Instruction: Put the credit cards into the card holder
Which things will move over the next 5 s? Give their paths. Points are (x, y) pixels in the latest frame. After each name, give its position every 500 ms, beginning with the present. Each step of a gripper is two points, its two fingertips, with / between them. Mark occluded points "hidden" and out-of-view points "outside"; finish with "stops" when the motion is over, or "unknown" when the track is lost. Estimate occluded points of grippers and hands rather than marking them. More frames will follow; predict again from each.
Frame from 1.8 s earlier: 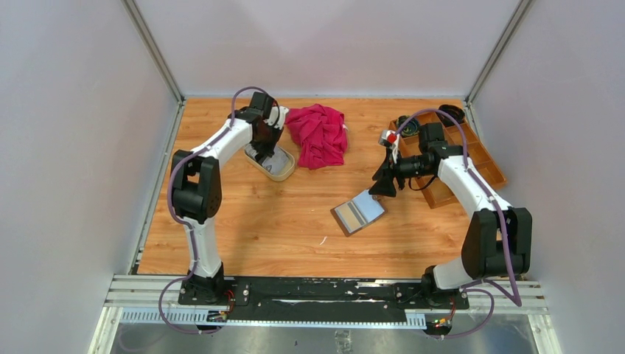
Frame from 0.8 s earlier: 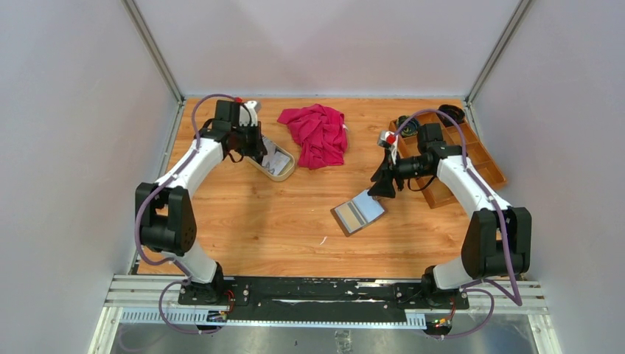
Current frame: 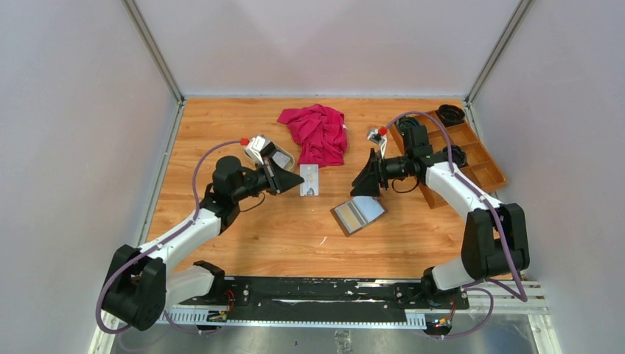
silver credit card: (309, 180) (328, 186) (336, 190) (340, 194) (359, 198) (363, 203) (366, 206) stops
robot's left gripper: (303, 179)/(303, 179) (322, 186)/(322, 186) (330, 189)/(330, 189) (326, 196)/(329, 197) (313, 211)/(319, 212) (323, 225)/(331, 228) (331, 228)/(340, 229) (344, 223)/(350, 223) (350, 222)/(352, 223) stops
robot's right gripper: (350, 193)/(352, 185) (345, 180)/(347, 176) (341, 182)/(341, 181) (343, 185)/(343, 185) (360, 189)/(360, 189) (368, 197)/(368, 197) (370, 199)/(370, 199) (369, 197)/(369, 197) (369, 195)/(369, 195) (369, 198)/(369, 198) (370, 202)/(370, 202)

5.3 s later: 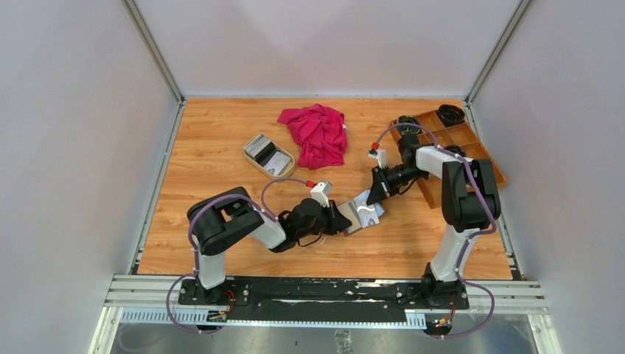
silver credit card: (367, 210) (365, 210) (364, 209) (362, 210) (361, 211) (360, 211) (359, 212) (357, 213) (355, 214) (352, 216) (348, 218)
robot's left gripper: (350, 221)/(351, 222) (350, 221)/(351, 222) (350, 221)/(351, 221) (350, 221)/(351, 221) (350, 221)/(351, 221) (350, 221)/(351, 221) (350, 220)/(350, 220) (350, 220)/(351, 220) (350, 220)/(351, 220) (346, 221)/(349, 221) (336, 225)/(343, 225)
robot's right gripper: (367, 203)/(367, 203) (362, 202)/(362, 202) (360, 200)/(360, 200) (362, 197)/(362, 197) (362, 199)/(362, 199) (363, 201)/(363, 201) (362, 203)/(362, 203) (360, 203)/(360, 203) (357, 204)/(357, 204) (354, 204)/(354, 204) (348, 207)/(349, 207)

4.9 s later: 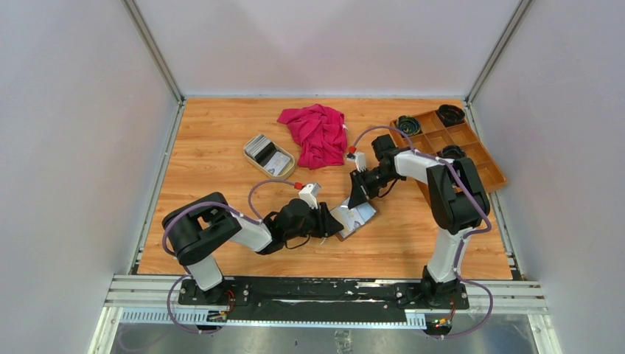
robot's right gripper: (349, 207)/(349, 206) (346, 210)/(348, 208) (345, 213)/(349, 208) (344, 215)/(348, 209) (342, 217)/(346, 210) (347, 206)/(350, 200) (355, 210)/(355, 209) (356, 213)/(356, 212) (353, 218)/(353, 217) stops

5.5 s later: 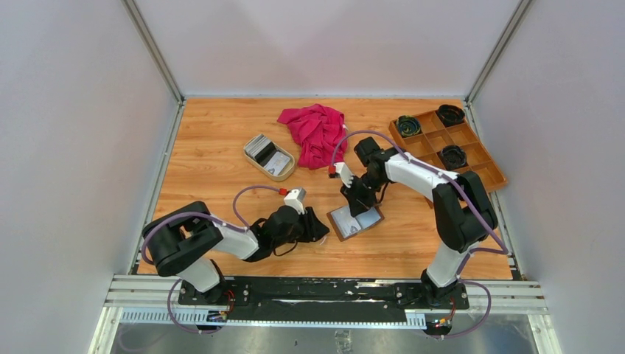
robot's left gripper: (321, 228)/(329, 228) (318, 228)/(325, 228) (314, 227)/(322, 228) (310, 223)/(318, 223) (289, 202)/(302, 203) (274, 151)/(294, 149) (266, 146)/(284, 151) (254, 139)/(269, 147) (257, 142)/(268, 150) (259, 144)/(265, 148) (259, 144)/(263, 147)
robot's right gripper: (352, 215)/(353, 214) (353, 213)/(354, 212) (353, 213)/(354, 212) (353, 213)/(354, 212) (356, 199)/(357, 195) (351, 188)/(355, 169) (352, 197)/(355, 183) stops

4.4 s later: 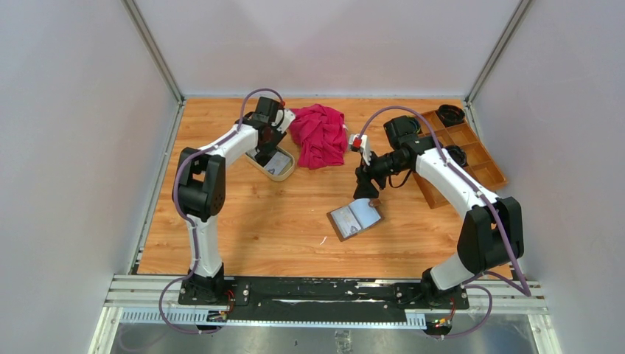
black credit card: (264, 154) (263, 154) (263, 154) (263, 154) (263, 154) (263, 154) (263, 154) (270, 156) (295, 165) (322, 182) (336, 190)
robot's left gripper: (258, 143)/(266, 150) (259, 144)/(263, 147) (260, 145)/(262, 147) (260, 146)/(262, 147) (262, 145)/(263, 146) (265, 148)/(265, 148) (265, 142)/(265, 142) (268, 142)/(268, 142) (293, 162)/(293, 162) (318, 178)/(318, 178) (331, 185)/(331, 185)
robot's right gripper: (354, 197)/(357, 183) (354, 196)/(357, 183) (355, 196)/(357, 183) (355, 196)/(358, 183) (355, 197)/(357, 184) (355, 197)/(357, 184) (355, 197)/(357, 184) (353, 197)/(356, 184) (346, 198)/(348, 187) (346, 188)/(349, 180) (349, 180)/(351, 175)

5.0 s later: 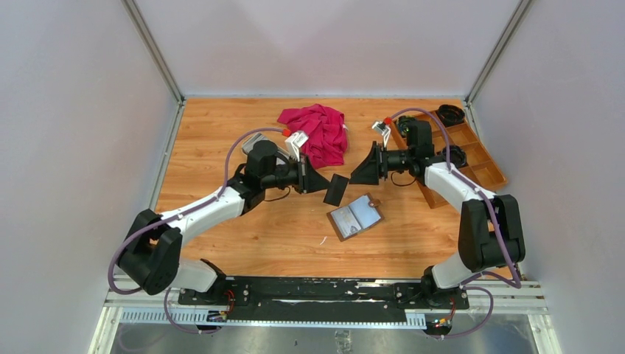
black credit card: (336, 190) (339, 193) (339, 195) (340, 197) (340, 199) (341, 201) (341, 201) (342, 201) (342, 202) (328, 214) (325, 221)
robot's left gripper: (331, 185)/(331, 185) (335, 188)/(335, 188) (335, 188)/(335, 188) (329, 187)/(335, 190) (306, 195)/(317, 204) (317, 208)/(323, 213) (323, 208)/(329, 215) (334, 210)/(336, 212) (338, 214)/(338, 214) (325, 227)/(325, 227) (322, 232)/(322, 232)
robot's right gripper: (349, 180)/(351, 175) (346, 181)/(346, 180) (346, 184)/(346, 184) (346, 185)/(346, 185) (348, 188)/(348, 188) (348, 189)/(348, 189) (348, 191)/(348, 191) (348, 190)/(348, 190) (348, 191)/(348, 190) (360, 191)/(362, 181) (369, 201)/(375, 192)

